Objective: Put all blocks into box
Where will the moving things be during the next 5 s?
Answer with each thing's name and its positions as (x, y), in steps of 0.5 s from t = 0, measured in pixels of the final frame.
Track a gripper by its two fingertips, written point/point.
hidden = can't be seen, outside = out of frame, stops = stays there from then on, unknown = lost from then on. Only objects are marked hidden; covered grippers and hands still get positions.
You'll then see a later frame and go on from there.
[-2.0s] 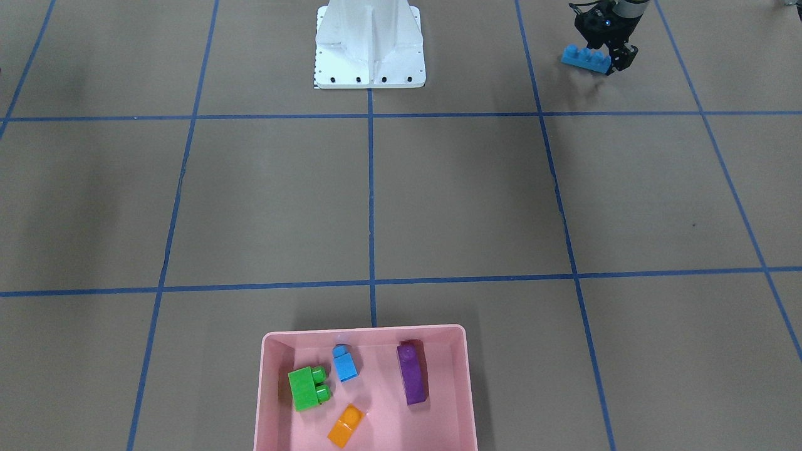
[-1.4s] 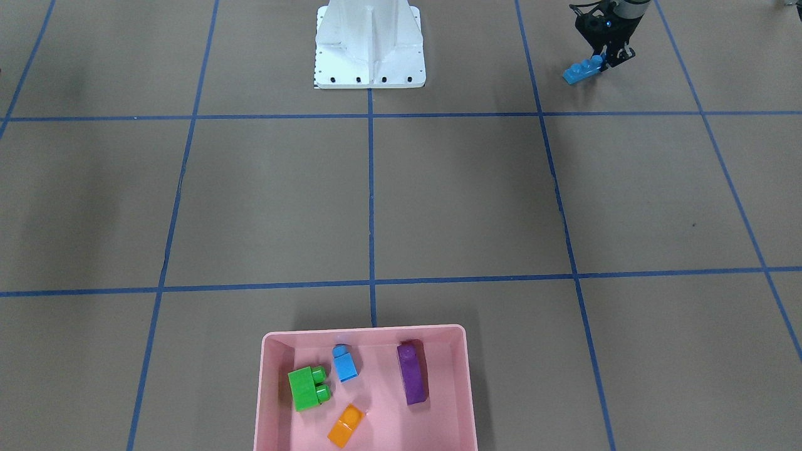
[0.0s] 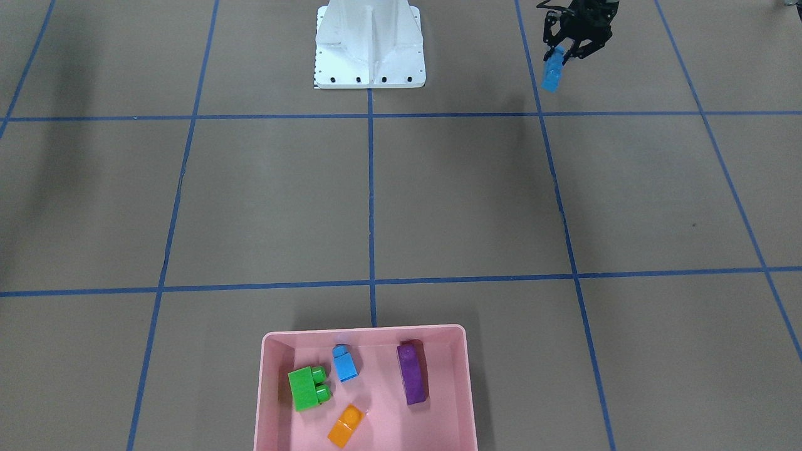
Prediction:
long blue block: (554, 70) (536, 102) (518, 135) (480, 202) (434, 284) (404, 347) (396, 382) (379, 392) (359, 391) stops
robot's left gripper: (557, 69)/(544, 63) (557, 85)/(544, 80) (527, 124)/(511, 121) (477, 183)/(460, 182) (429, 259)/(409, 261) (400, 320)/(378, 326) (399, 354)/(377, 361) (406, 346)/(357, 361) (414, 321)/(355, 331) (532, 257)/(476, 252) (676, 219)/(622, 206)

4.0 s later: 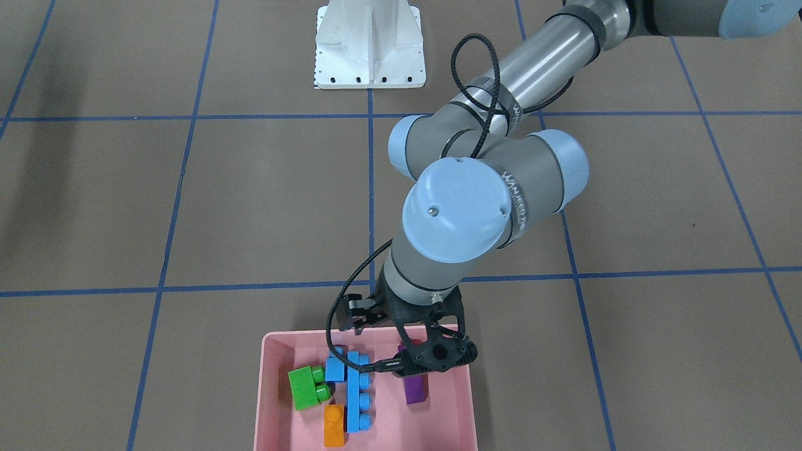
robot's left gripper: (416, 320)/(357, 329) (535, 255)/(480, 250) (679, 219)/(625, 206) outside/(750, 180) outside outside stops

